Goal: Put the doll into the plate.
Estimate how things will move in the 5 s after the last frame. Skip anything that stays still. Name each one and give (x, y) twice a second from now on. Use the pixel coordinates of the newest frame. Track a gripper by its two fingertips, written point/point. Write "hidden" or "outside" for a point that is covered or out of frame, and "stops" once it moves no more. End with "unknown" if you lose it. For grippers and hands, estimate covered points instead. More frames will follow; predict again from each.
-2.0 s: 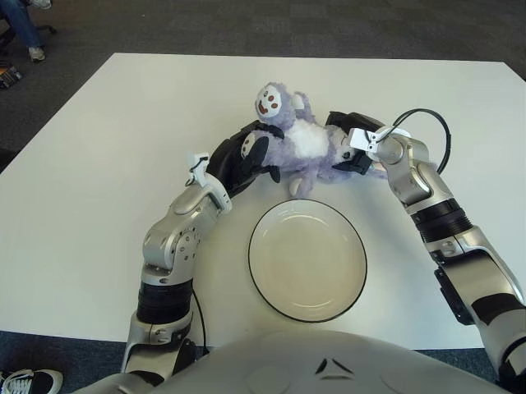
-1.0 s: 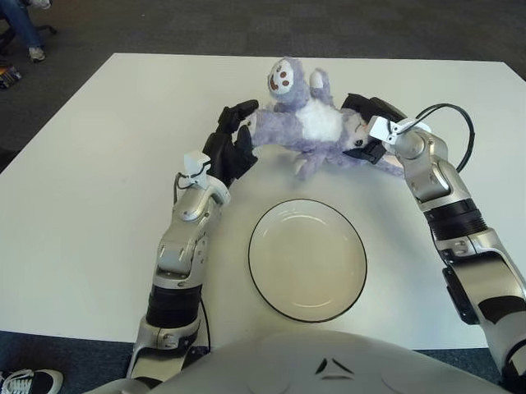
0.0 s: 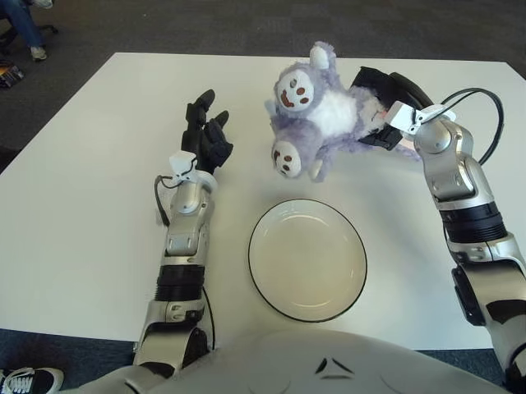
purple plush rabbit doll: (325, 117) (325, 125) (325, 133) (323, 148) (315, 174) (310, 197) (308, 213) (312, 214) (309, 216) (295, 222) (283, 221)
left gripper: (214, 121)/(212, 91) (216, 121)/(212, 93) (217, 121)/(211, 96) (219, 120)/(213, 98) (220, 120)/(218, 99) (221, 120)/(220, 101) stops
right gripper: (358, 140)/(350, 94) (360, 150)/(354, 99) (361, 159)/(357, 104) (359, 171)/(356, 112) (352, 189)/(348, 125) (351, 205)/(337, 138) (351, 217)/(321, 146) (354, 219)/(329, 148) (358, 220)/(323, 152) (357, 224)/(318, 155) (356, 224)/(311, 155)

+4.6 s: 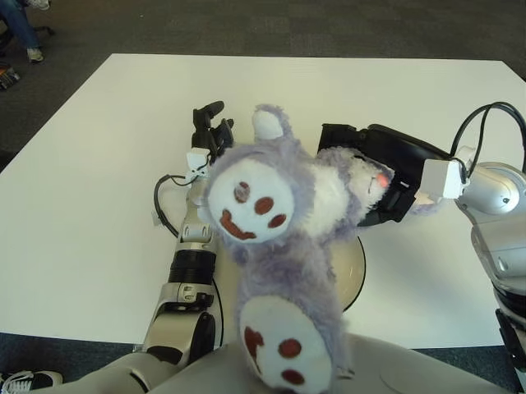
purple plush rabbit doll: (292, 223) (281, 220) (280, 224) (279, 228) (285, 231) (298, 238) (306, 244) stops
right gripper: (357, 225)/(317, 156) (356, 224)/(309, 154) (353, 216)/(313, 149) (349, 209)/(316, 144) (357, 209)/(321, 145) (364, 205)/(325, 142) (359, 196)/(322, 134) (357, 197)/(320, 134) (375, 205)/(334, 127) (381, 175)/(366, 91) (385, 158)/(397, 78)

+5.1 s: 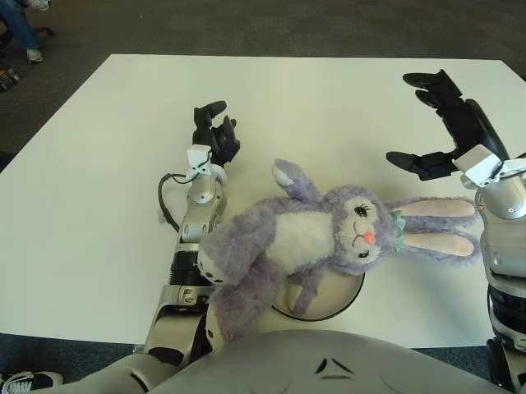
left gripper: (227, 116)/(225, 103) (224, 115)/(224, 104) (222, 114)/(221, 104) (221, 114)/(220, 105) (222, 115)/(221, 107) (224, 116)/(223, 110) (225, 117)/(224, 113) (226, 118)/(225, 114) (226, 120)/(225, 116) (227, 122)/(228, 118) (228, 124)/(229, 120)
right gripper: (386, 155)/(404, 77) (393, 146)/(418, 76) (397, 132)/(416, 89) (406, 123)/(409, 111) (408, 123)/(406, 119) (407, 126)/(403, 122) (407, 128)/(400, 126) (403, 134)/(397, 131) (399, 139)/(393, 137) (394, 144)/(391, 142) (390, 147)/(390, 145)

